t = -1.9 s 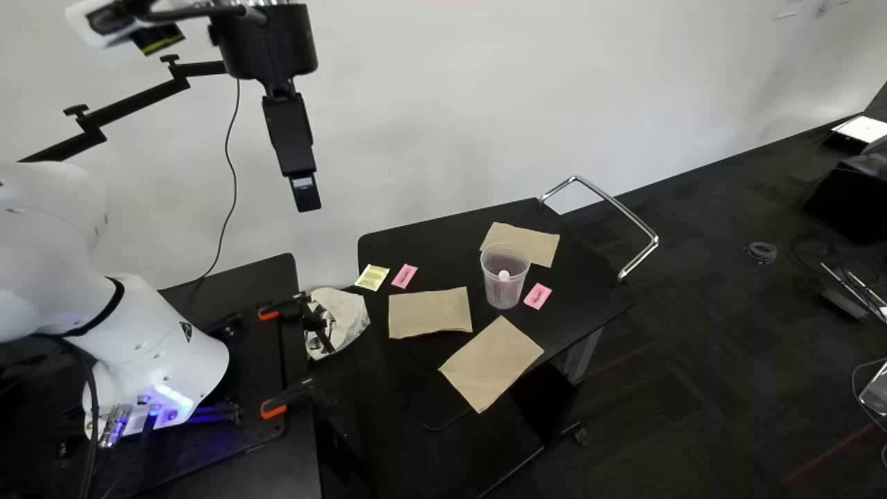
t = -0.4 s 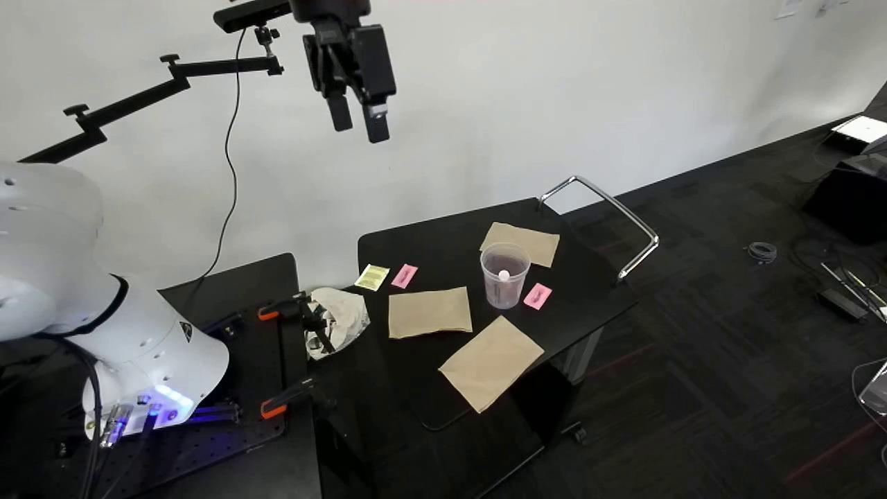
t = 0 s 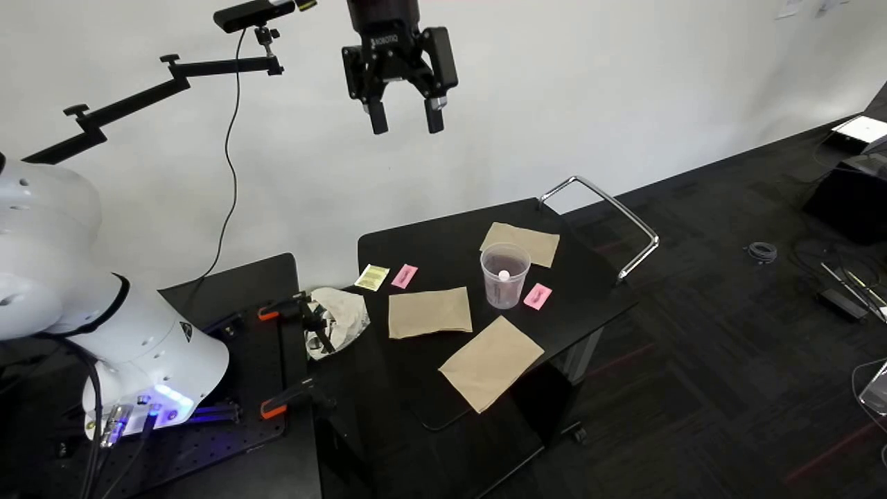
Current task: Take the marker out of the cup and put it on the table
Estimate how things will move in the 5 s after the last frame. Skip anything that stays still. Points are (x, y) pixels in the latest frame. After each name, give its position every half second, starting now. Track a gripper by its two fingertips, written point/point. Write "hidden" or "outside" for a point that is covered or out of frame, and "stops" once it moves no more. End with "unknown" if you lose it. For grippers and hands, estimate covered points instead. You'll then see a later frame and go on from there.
gripper: (436, 131)/(385, 133) (467, 149)/(410, 153) (472, 165)/(415, 167) (472, 164)/(416, 166) (489, 172)/(436, 177) (494, 191)/(459, 194) (498, 204)/(465, 207) (495, 225)/(463, 226) (497, 233)/(466, 233) (507, 234)/(476, 234) (517, 235)/(486, 235)

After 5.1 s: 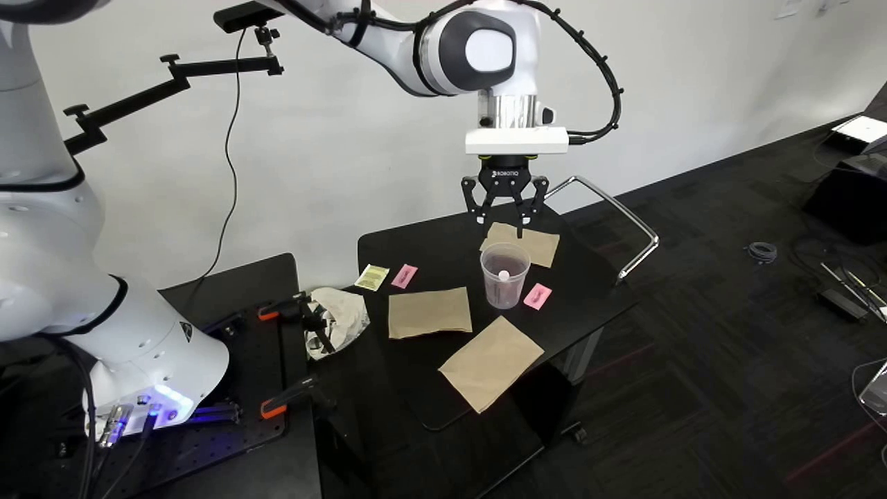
gripper: (519, 236)/(488, 237) (524, 239)/(495, 239) (525, 243)/(498, 243) (523, 249)/(497, 249) (521, 255)/(497, 255) (519, 261)/(496, 261) (517, 265)/(494, 265) (515, 270)/(492, 269) (513, 275)/(490, 274) (512, 276)/(493, 275) (508, 277)/(499, 276)

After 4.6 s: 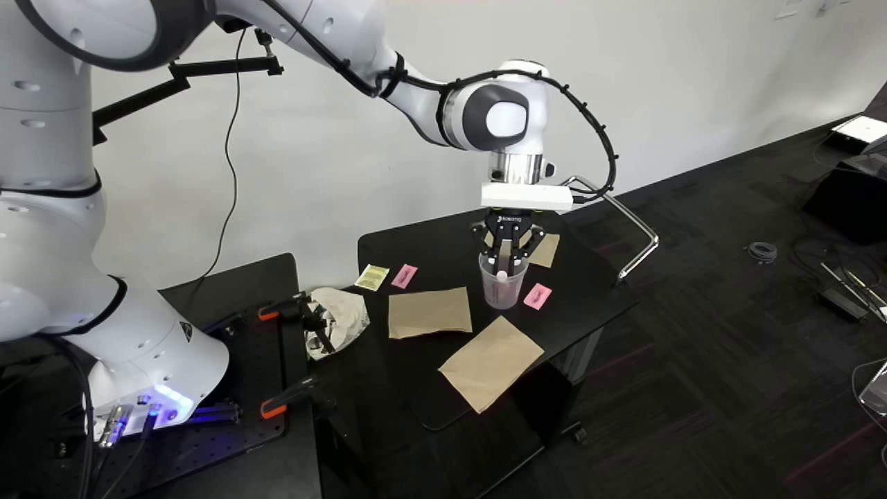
orange and white marker: (502, 284) (503, 284) (505, 284) (506, 282) (502, 253) (495, 218) (473, 185) (460, 177) (459, 193) (458, 216) (454, 239)
gripper: (511, 276)/(495, 275) (508, 277)/(499, 276) (509, 280)/(500, 280) (513, 276)/(504, 275) (510, 249)/(500, 249) (502, 208)/(491, 208) (477, 174)/(467, 175) (459, 165)/(450, 166) (460, 183)/(451, 183) (460, 213)/(452, 213) (456, 238)/(449, 238)

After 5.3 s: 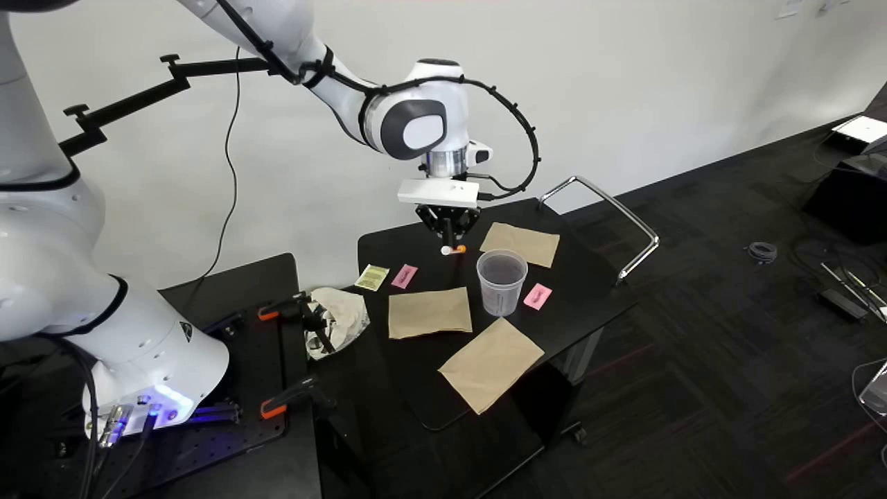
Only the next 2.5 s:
gripper: (456, 247)/(448, 246) (459, 251)/(443, 249) (471, 244)/(433, 241) (467, 223)/(425, 221) (469, 193)/(425, 194) (470, 176)/(425, 180)

